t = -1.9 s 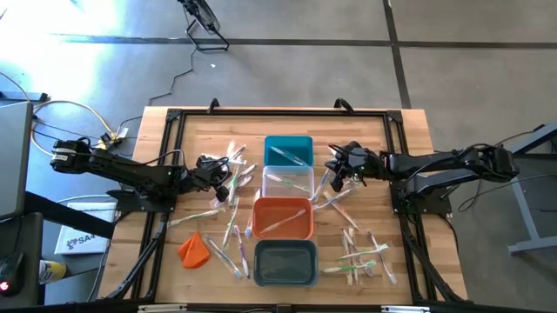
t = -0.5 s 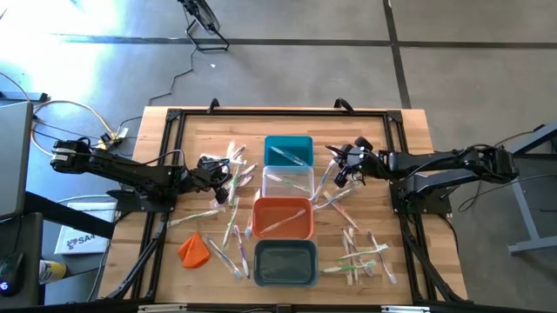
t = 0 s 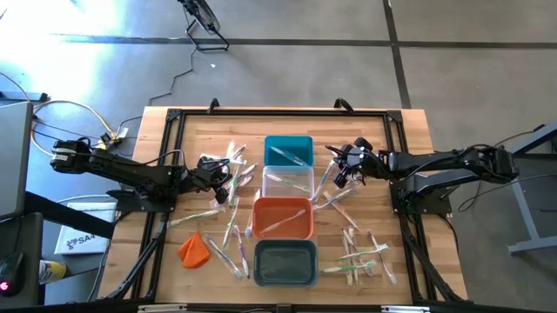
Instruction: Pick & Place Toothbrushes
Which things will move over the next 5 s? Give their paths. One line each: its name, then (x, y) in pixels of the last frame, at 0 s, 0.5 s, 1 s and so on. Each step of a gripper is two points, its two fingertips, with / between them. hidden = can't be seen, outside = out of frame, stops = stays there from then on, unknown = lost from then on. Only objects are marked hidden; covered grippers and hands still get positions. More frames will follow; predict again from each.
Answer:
robot's right gripper: (333, 159)/(333, 159) (332, 160)/(332, 160) (331, 158)/(332, 158) (353, 180)/(353, 180) (359, 198)/(359, 198) (345, 215)/(345, 215) (344, 236)/(345, 236) (339, 236)/(344, 229) (341, 244)/(343, 239) (343, 241)/(345, 238) (346, 232)/(348, 229)

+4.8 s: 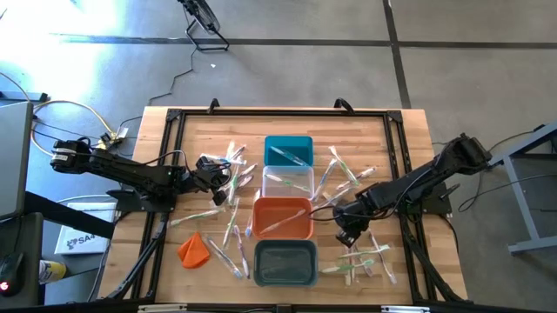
wrapped purple toothbrush: (359, 253) (359, 254) (359, 255) (360, 256) (364, 257) (367, 257) (363, 247) (355, 231) (352, 224) stops
wrapped green toothbrush: (364, 252) (364, 253) (365, 255) (365, 255) (369, 255) (369, 251) (368, 242) (367, 231) (366, 227) (366, 227) (371, 224)
wrapped green toothbrush: (347, 266) (348, 266) (348, 267) (348, 267) (348, 267) (347, 265) (345, 257) (341, 246) (340, 242) stops
wrapped peach toothbrush: (346, 259) (346, 259) (346, 259) (346, 259) (347, 260) (346, 257) (343, 246) (340, 231) (339, 225) stops
robot's right gripper: (348, 237)/(350, 234) (345, 229)/(347, 227) (344, 234)/(348, 227) (343, 231)/(347, 225) (345, 230)/(346, 227) (345, 232)/(345, 232) (339, 213)/(339, 213) (338, 195)/(339, 194) (343, 203)/(348, 198) (343, 208)/(347, 203) (341, 209)/(345, 204)

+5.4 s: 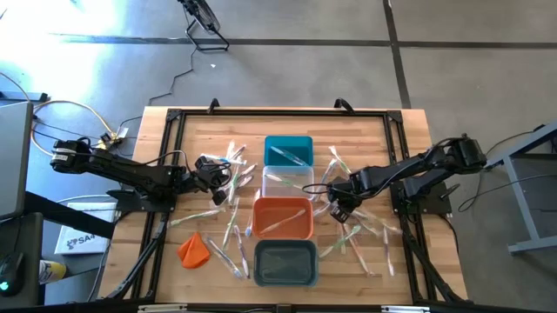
wrapped purple toothbrush: (345, 217) (340, 203) (328, 173) (317, 151) (313, 165) (294, 182) (285, 211) (293, 232) (290, 246) (291, 247) (290, 253)
robot's right gripper: (343, 207)/(344, 207) (338, 194)/(338, 194) (325, 155)/(325, 155) (320, 134)/(320, 133) (315, 151)/(315, 150) (292, 170)/(293, 169) (276, 198)/(276, 197) (283, 222)/(283, 222) (277, 235)/(277, 235) (276, 240)/(276, 239) (278, 244)/(278, 243)

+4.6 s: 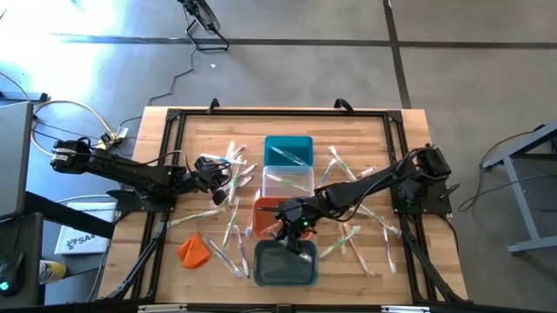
wrapped purple toothbrush: (291, 247) (290, 254) (289, 261) stops
robot's right gripper: (277, 239)/(277, 239) (277, 246)/(277, 245) (274, 251)/(274, 247) (277, 251)/(277, 246) (276, 225)/(276, 225) (291, 195)/(291, 195) (308, 180)/(308, 180) (313, 180)/(313, 180) (323, 173)/(323, 173) (333, 161)/(333, 161) (333, 149)/(333, 149)

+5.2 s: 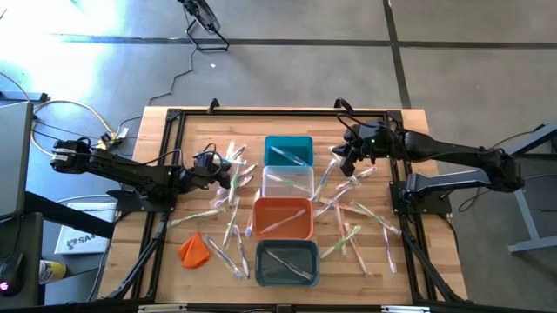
robot's right gripper: (332, 150)/(332, 150) (328, 145)/(328, 145) (327, 153)/(327, 152) (329, 163)/(329, 163) (337, 157)/(337, 156) (337, 161)/(343, 156) (337, 157)/(342, 154) (337, 157)/(342, 154) (333, 156)/(338, 153) (336, 153)/(341, 150) (335, 158)/(340, 155)

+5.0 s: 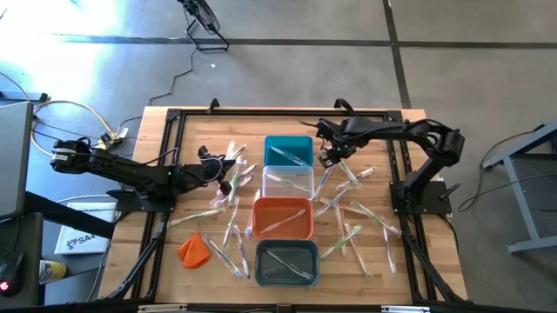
wrapped green toothbrush: (344, 165) (344, 165) (344, 165) (344, 165) (344, 166) (345, 166) (347, 163) (344, 149) (334, 135) (315, 133) (304, 144)
robot's right gripper: (335, 158)/(340, 155) (331, 154)/(336, 152) (330, 150)/(335, 148) (333, 150)/(338, 148) (335, 154)/(340, 152) (339, 162)/(344, 159) (342, 161)/(342, 160) (340, 151)/(340, 151) (328, 120)/(328, 119) (311, 125)/(311, 124) (289, 145)/(289, 145)

